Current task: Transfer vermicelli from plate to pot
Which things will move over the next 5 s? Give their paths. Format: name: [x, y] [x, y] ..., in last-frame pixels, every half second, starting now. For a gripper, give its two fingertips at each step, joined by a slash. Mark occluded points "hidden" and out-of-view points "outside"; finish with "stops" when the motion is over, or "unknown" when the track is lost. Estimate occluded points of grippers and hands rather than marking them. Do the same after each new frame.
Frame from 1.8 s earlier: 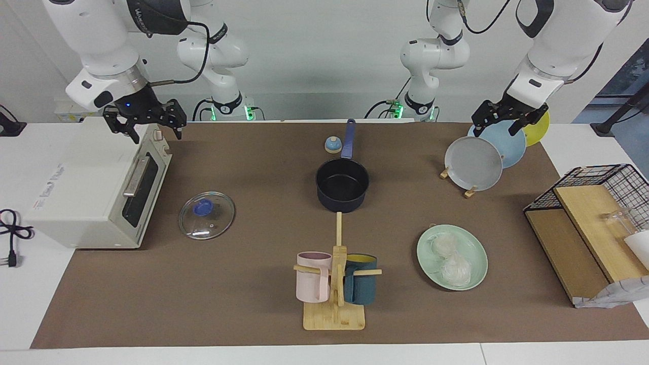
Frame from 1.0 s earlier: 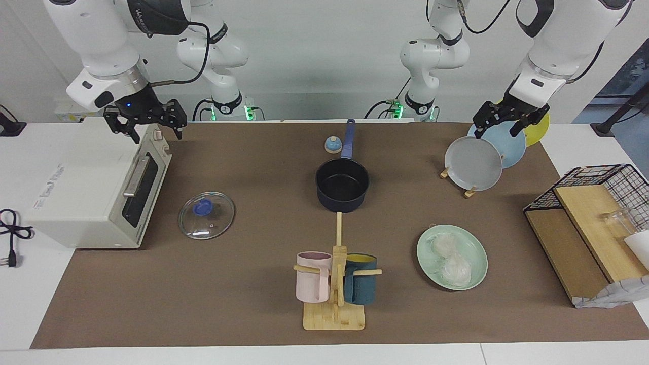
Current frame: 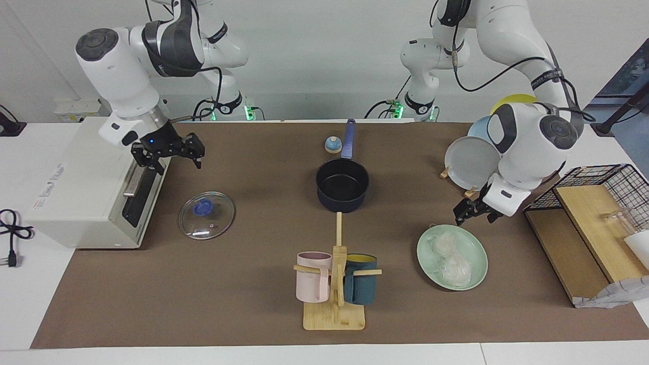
white vermicelli bundle: [451, 261] [451, 261] [451, 261] [454, 262] [454, 254] [427, 213] [351, 172] [342, 177] [343, 185] stops
glass lid with blue knob: [207, 215] [207, 215] [207, 215] [207, 215] [207, 215] [206, 215] [204, 214] [208, 209] [224, 199] [244, 193] [286, 182]
robot's left gripper: [460, 229]/[489, 226] [445, 257]/[474, 257] [441, 256]/[468, 256] [449, 257]/[460, 258] [451, 253]/[459, 254] [417, 193]/[425, 193] [342, 156]/[349, 156] [338, 171]/[344, 170] [340, 183]/[347, 183] [342, 183]/[364, 183] [431, 164]/[461, 164]
robot's right gripper: [166, 179]/[200, 173] [186, 211]/[217, 203] [195, 215]/[223, 204] [187, 217]/[216, 207] [188, 215]/[215, 206] [191, 216]/[214, 208] [194, 215]/[213, 208] [190, 211]/[210, 204] [213, 196]/[234, 190] [234, 190]/[256, 185] [281, 177]/[302, 175]

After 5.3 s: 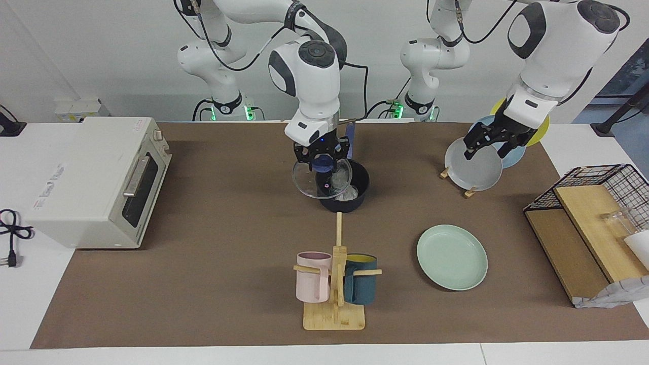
glass lid with blue knob: [321, 173] [336, 177] [340, 179] stops
robot's left gripper: [469, 158]/[500, 156] [473, 135]/[506, 133] [465, 137]/[498, 135] [465, 133]/[498, 132] [466, 135]/[499, 134] [468, 134]/[500, 134] [470, 134]/[503, 134] stops
robot's right gripper: [311, 170]/[333, 168] [328, 175]/[348, 173] [333, 174]/[353, 171] [331, 175]/[350, 172] [333, 174]/[352, 172] [334, 175]/[353, 172] [331, 175]/[356, 172] [303, 186]/[334, 184] [239, 182]/[273, 183] [192, 160]/[229, 161] [160, 140]/[197, 141]

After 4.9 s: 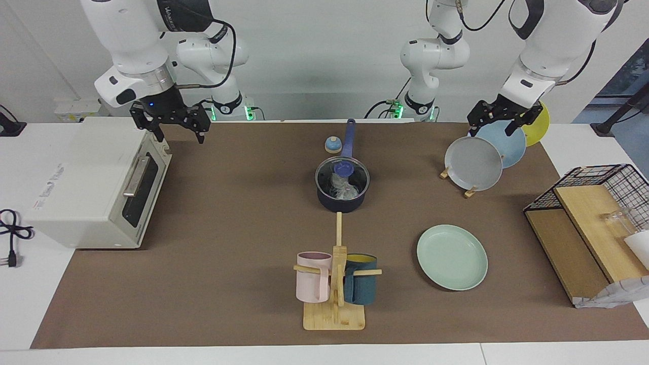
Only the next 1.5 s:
robot's right gripper: [164, 140]/[201, 141] [152, 132]/[190, 132] [147, 128]/[185, 128] [140, 128]/[178, 130]

